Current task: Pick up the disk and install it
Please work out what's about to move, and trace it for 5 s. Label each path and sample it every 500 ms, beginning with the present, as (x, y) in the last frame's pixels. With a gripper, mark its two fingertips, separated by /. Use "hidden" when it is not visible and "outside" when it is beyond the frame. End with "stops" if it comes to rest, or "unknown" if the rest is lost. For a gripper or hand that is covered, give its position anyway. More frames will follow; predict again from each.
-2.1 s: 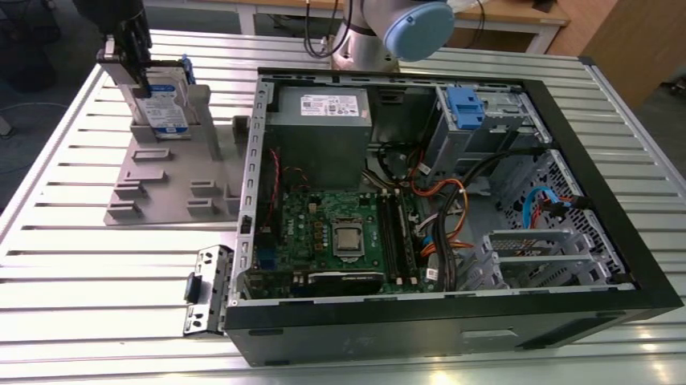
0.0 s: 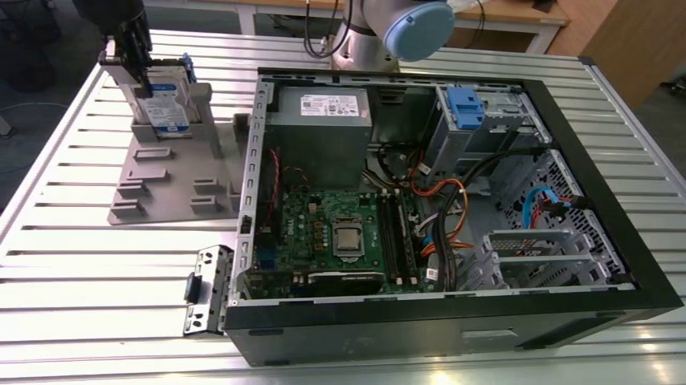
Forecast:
hard disk in blue caddy: (163, 99) (163, 99) (163, 99) (163, 99) (162, 98) (161, 96) (160, 93) (159, 90) (159, 88) stops
gripper: (149, 84)/(146, 95) (149, 84)/(146, 95) (150, 84)/(146, 96) (150, 85)/(146, 96) (149, 83)/(145, 94) (148, 81)/(144, 92) (147, 78)/(143, 89) (146, 75)/(142, 86) (145, 73)/(141, 84) stops

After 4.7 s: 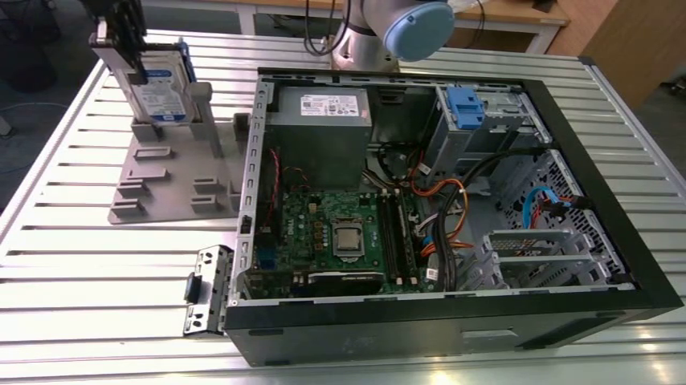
hard disk in blue caddy: (158, 86) (156, 84) (155, 82) (154, 80) (153, 78) (152, 75) (151, 73) (150, 71) (150, 70) stops
gripper: (144, 71)/(140, 82) (143, 69)/(139, 80) (142, 67)/(138, 78) (141, 64)/(137, 75) (140, 62)/(136, 73) (139, 59)/(134, 70) (138, 57)/(133, 68) (137, 54)/(132, 65) (136, 52)/(131, 63) stops

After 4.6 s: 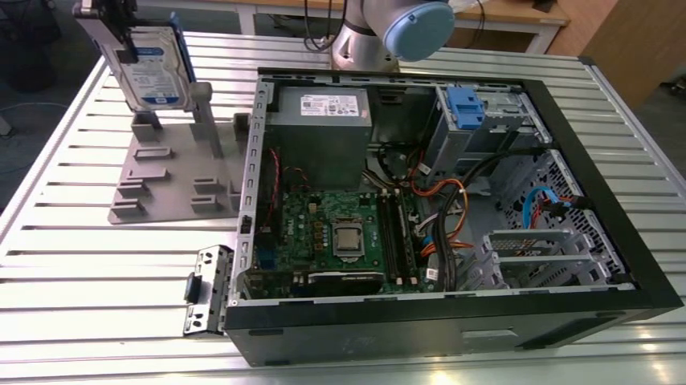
hard disk in blue caddy: (149, 67) (148, 65) (147, 63) (146, 61) (145, 58) (145, 56) (144, 55) (143, 52) (142, 50) stops
gripper: (135, 49)/(130, 61) (134, 47)/(129, 59) (133, 45)/(128, 56) (132, 43)/(127, 54) (131, 40)/(126, 51) (129, 38)/(125, 49) (128, 35)/(123, 46) (127, 33)/(122, 44) (126, 30)/(121, 41) stops

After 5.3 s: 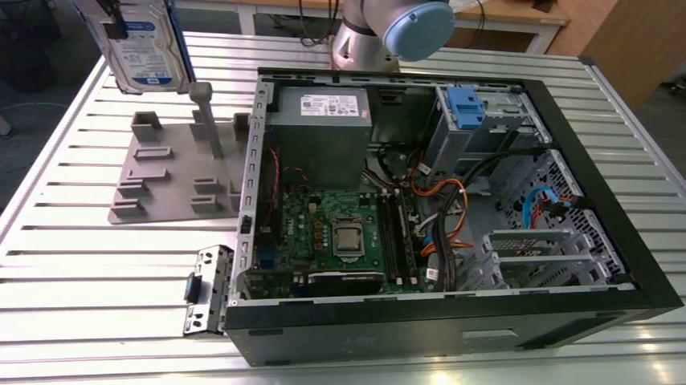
hard disk in blue caddy: (140, 45) (140, 43) (139, 41) (138, 38) (138, 36) (136, 34) (135, 31) (134, 29) (133, 27) stops
gripper: (124, 25)/(119, 36) (123, 23)/(118, 34) (122, 20)/(116, 31) (121, 17)/(115, 28) (119, 14)/(114, 25) (118, 11)/(113, 22) (117, 9)/(111, 20) (116, 6)/(110, 17) (115, 4)/(109, 15) stops

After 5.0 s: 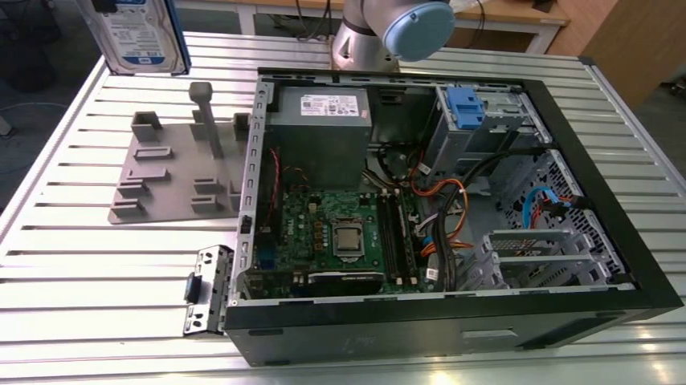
hard disk in blue caddy: (132, 22) (131, 20) (130, 18) (130, 15) (128, 12) (127, 8) (125, 6) (124, 3) stops
gripper: outside/(107, 10) outside/(106, 8) outside/(105, 5) outside/(104, 2) outside outside outside outside outside outside outside

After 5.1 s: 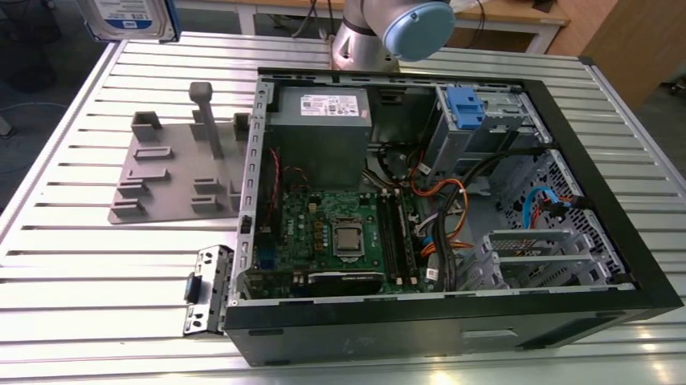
hard disk in blue caddy: (120, 0) (119, 0) (119, 0) (121, 0) (125, 0) (128, 0) (132, 0) (136, 0) (140, 0) (144, 0) (148, 0)

